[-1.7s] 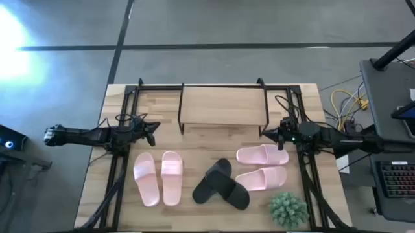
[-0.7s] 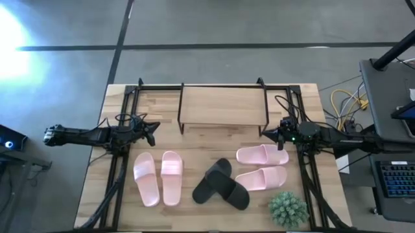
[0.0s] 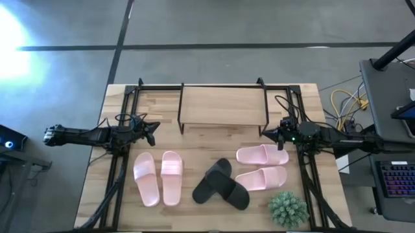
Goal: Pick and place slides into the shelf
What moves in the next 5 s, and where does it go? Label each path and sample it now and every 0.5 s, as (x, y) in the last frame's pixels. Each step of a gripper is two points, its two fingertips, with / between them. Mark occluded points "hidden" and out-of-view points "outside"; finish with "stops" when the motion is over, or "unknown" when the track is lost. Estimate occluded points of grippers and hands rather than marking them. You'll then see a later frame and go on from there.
pink slide sandal: (263, 155) (263, 155) (263, 155) (263, 155) (263, 155) (263, 155) (263, 155) (263, 155) (264, 155) (252, 158) (241, 161)
robot's right gripper: (261, 133)/(261, 133) (261, 133)/(261, 133) (262, 132)/(262, 132) (263, 128)/(262, 128) (259, 144)/(265, 142) (254, 156)/(263, 152) (267, 157)/(276, 154) (267, 156)/(276, 153) (273, 156)/(279, 154) (272, 149)/(272, 149) (246, 152)/(246, 152)

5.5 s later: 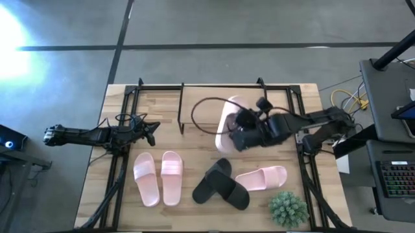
pink slide sandal: (231, 124) (230, 151) (237, 160) (240, 156) (240, 150) (240, 148) stops
robot's right gripper: (239, 111)/(239, 111) (237, 141)/(237, 140) (243, 148)/(243, 147) (244, 144)/(244, 143) (246, 139)/(246, 137) (239, 144)/(241, 136) (262, 153)/(266, 146) (268, 164)/(274, 158) (266, 181)/(273, 175) (264, 187)/(271, 182) (265, 180)/(271, 175)

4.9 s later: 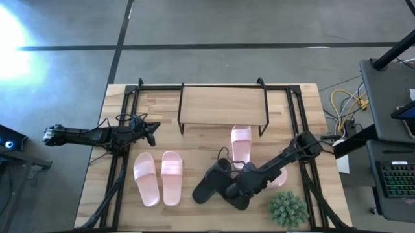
pink slide sandal: (241, 146) (241, 146) (241, 146) (241, 146) (240, 146) (239, 145) (239, 145) (235, 140) (231, 135) (228, 131) (228, 131)
pink slide sandal: (261, 179) (263, 180) (264, 179) (254, 170) (255, 168) (256, 167) (257, 165) (254, 158) (251, 151) (248, 145) (248, 145)
black slide sandal: (228, 190) (231, 188) (231, 188) (230, 194) (223, 200) (216, 206) (209, 212) stops
robot's right gripper: (264, 184)/(271, 178) (272, 180)/(278, 175) (274, 177)/(276, 176) (260, 164)/(260, 164) (264, 161)/(264, 161) (258, 163)/(258, 163) (248, 150)/(248, 150) (247, 142)/(247, 142) (245, 135)/(245, 135) (247, 132)/(247, 131) (249, 142)/(250, 136)

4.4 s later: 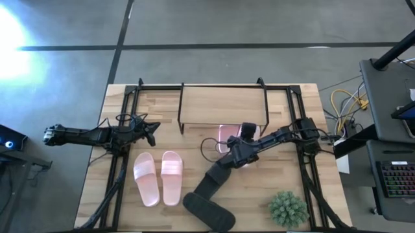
robot's right gripper: (246, 131)/(246, 131) (249, 139)/(250, 134) (247, 155)/(249, 148) (257, 162)/(264, 160) (267, 156)/(272, 156) (258, 148)/(262, 147) (251, 139)/(255, 137) (248, 144)/(250, 143) (241, 145)/(243, 144) (241, 147)/(243, 146) (244, 147)/(247, 145)

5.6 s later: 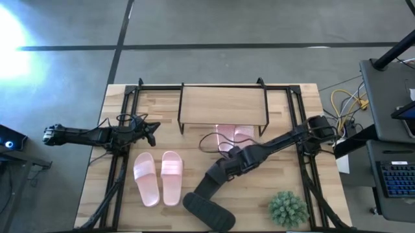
pink slide sandal: (225, 131) (225, 131) (225, 131) (225, 131) (226, 130) (230, 126) (235, 123) stops
pink slide sandal: (244, 140) (244, 131) (245, 127) (245, 127) (245, 127) (248, 124) (254, 120) stops
robot's right gripper: (238, 169)/(239, 169) (241, 155)/(241, 155) (241, 161)/(241, 161) (215, 149)/(215, 149) (213, 145)/(213, 144) (223, 135)/(223, 134) (229, 136)/(229, 135) (201, 157)/(201, 157) (188, 136)/(188, 136) (187, 147)/(190, 140) (178, 158)/(180, 148)

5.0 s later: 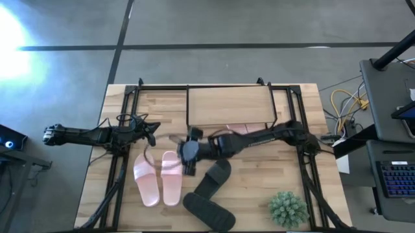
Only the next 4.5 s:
black slide sandal: (212, 181) (212, 181) (212, 181) (212, 180) (213, 178) (214, 175) (211, 164) (213, 150) (215, 144) (215, 142)
robot's left gripper: (160, 124)/(160, 124) (160, 124)/(160, 124) (163, 126)/(163, 126) (165, 130)/(165, 130) (166, 134)/(166, 134) stops
robot's right gripper: (178, 158)/(180, 148) (178, 171)/(181, 162) (212, 174)/(217, 166) (217, 179)/(221, 170) (215, 182)/(219, 174) (217, 169)/(219, 165) (211, 155)/(212, 155) (214, 137)/(214, 137) (218, 143)/(218, 138) (218, 156)/(221, 151)

